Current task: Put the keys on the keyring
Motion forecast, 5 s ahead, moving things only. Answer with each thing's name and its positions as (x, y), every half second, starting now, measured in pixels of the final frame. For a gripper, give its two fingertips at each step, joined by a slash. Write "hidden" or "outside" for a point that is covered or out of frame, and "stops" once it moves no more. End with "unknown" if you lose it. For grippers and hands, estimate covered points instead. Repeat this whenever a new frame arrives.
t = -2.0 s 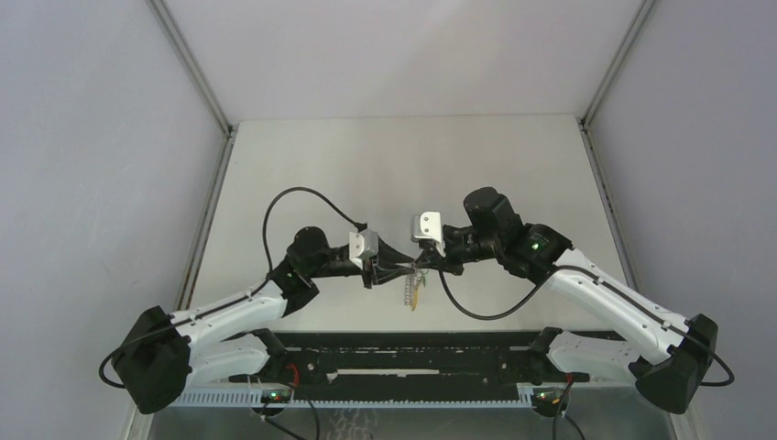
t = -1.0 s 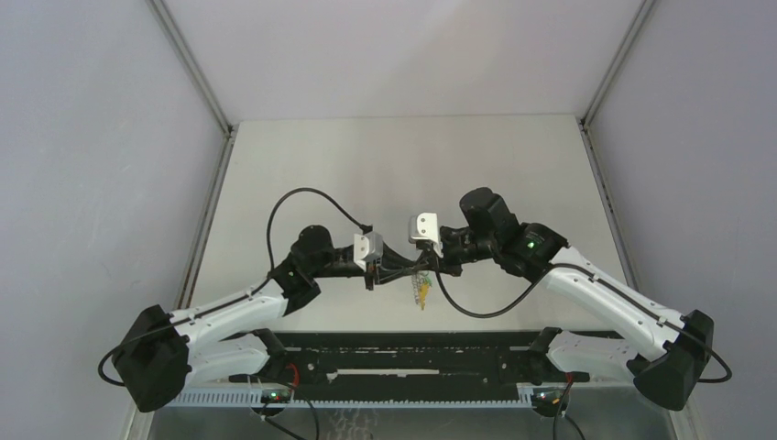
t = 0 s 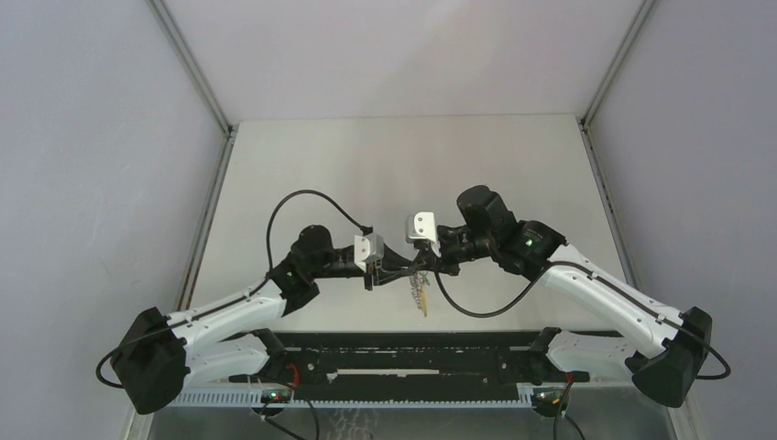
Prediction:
robot's left gripper: (415, 266)/(416, 271) (415, 268)/(415, 268) (412, 258)/(412, 258) (409, 253)/(409, 253) (407, 256)/(407, 256) (405, 258)/(405, 258) (407, 262)/(407, 262) (407, 264)/(407, 264) (409, 270)/(409, 270) stops
robot's right gripper: (411, 268)/(411, 267) (410, 266)/(410, 264) (420, 256)/(422, 239) (417, 254)/(420, 243) (413, 258)/(415, 251) (417, 256)/(417, 255) (411, 263)/(411, 261) (411, 264)/(411, 264) (411, 271)/(411, 271) (418, 260)/(418, 259) (419, 261)/(420, 260)

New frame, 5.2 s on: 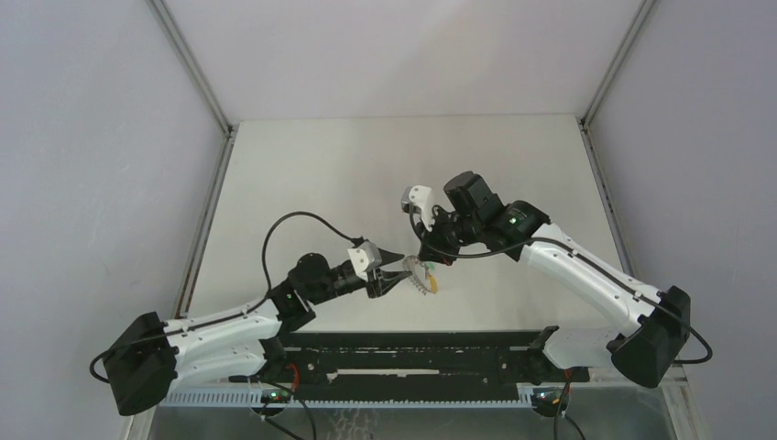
large metal keyring with yellow sleeve: (420, 276) (421, 275) (421, 274) (419, 273) (418, 272) (415, 275) (413, 277) (407, 283) (397, 271) (390, 256) (398, 241)
key with green tag: (427, 266) (427, 265) (427, 265) (427, 264) (428, 264) (428, 267) (427, 272) (419, 271) (400, 260) (395, 235) (404, 218)
key with yellow tag: (431, 278) (430, 277) (430, 276) (431, 276) (432, 276) (428, 274) (423, 272) (416, 277) (403, 269) (400, 241) (416, 220)
robot's left gripper: (405, 257)/(411, 271) (414, 254)/(420, 265) (415, 256)/(419, 262) (418, 257)/(418, 257) (416, 253)/(416, 253) (414, 254)/(414, 254) (413, 256)/(413, 256) (411, 257)/(411, 257) (395, 251)/(395, 251) (390, 221)/(390, 221) (390, 209)/(406, 218)
robot's right gripper: (419, 258)/(419, 257) (417, 254)/(417, 254) (416, 256)/(417, 255) (417, 256)/(418, 256) (426, 249)/(426, 249) (421, 256)/(422, 255) (420, 257)/(420, 256) (415, 258)/(419, 251) (443, 247)/(471, 228) (457, 242)/(489, 232) (469, 233)/(504, 226)

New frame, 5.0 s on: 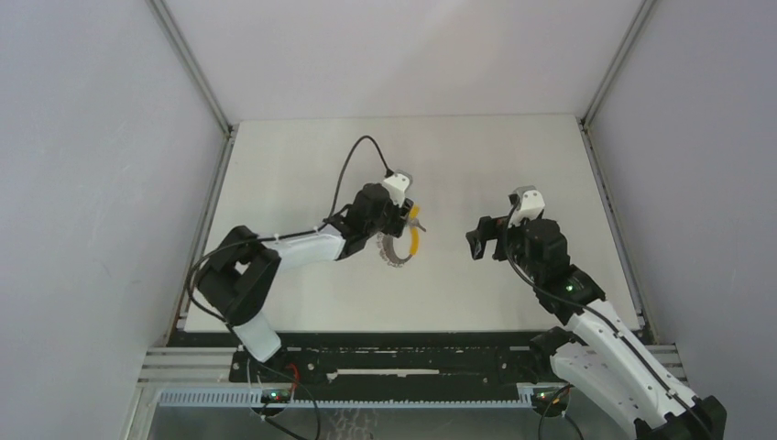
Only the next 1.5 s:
robot's left gripper: (390, 209)/(406, 218) (305, 199)/(339, 198) (234, 235)/(270, 230) (240, 235)/(277, 231)
robot's right gripper: (469, 233)/(504, 226) (490, 233)/(527, 228) (504, 235)/(543, 232) (504, 235)/(544, 233)

